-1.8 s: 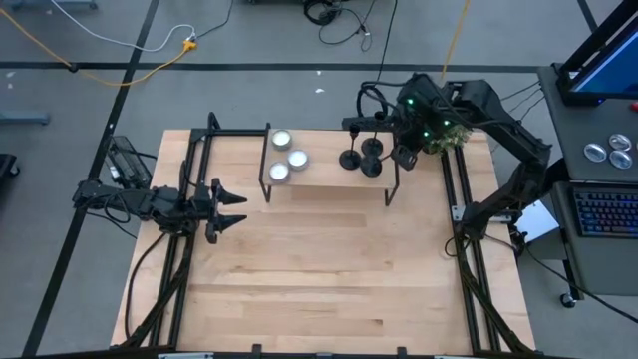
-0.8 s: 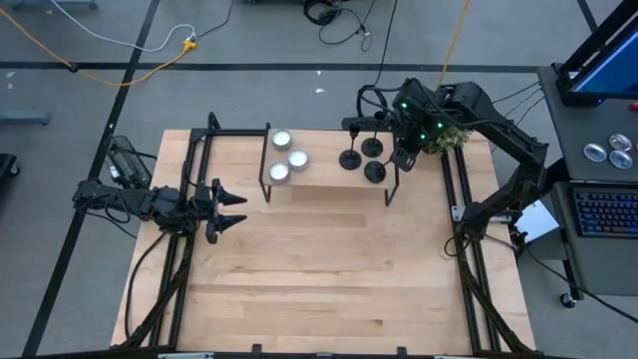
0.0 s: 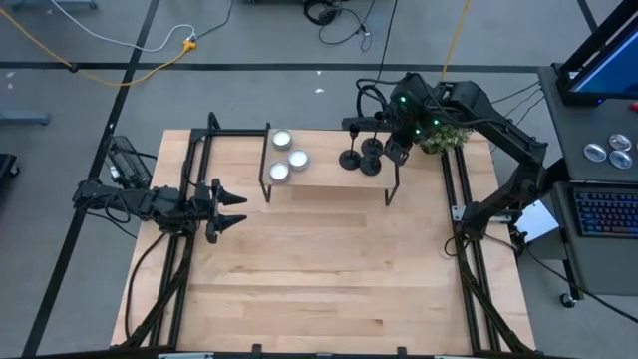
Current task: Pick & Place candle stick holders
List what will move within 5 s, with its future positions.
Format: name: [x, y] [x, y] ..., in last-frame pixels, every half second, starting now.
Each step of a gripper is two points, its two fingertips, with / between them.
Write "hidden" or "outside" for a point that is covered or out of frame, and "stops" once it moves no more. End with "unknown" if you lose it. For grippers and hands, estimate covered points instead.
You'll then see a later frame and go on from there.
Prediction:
robot's right gripper: [387, 146]/[391, 140] [393, 147]/[394, 146] [399, 143]/[399, 143] [396, 145]/[397, 145] [397, 149]/[397, 149] [397, 152]/[398, 152] [399, 149]/[399, 149] [398, 151]/[399, 149] [398, 149]/[401, 146] [400, 149]/[402, 146] [401, 143]/[403, 139]

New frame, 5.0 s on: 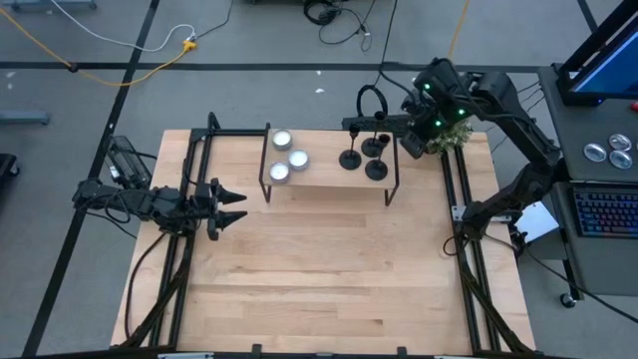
robot's right gripper: [401, 143]/[403, 139] [421, 155]/[422, 153] [423, 172]/[423, 172] [422, 182]/[422, 182] [420, 196]/[420, 196] [418, 197]/[418, 197] [405, 205]/[405, 205] stops

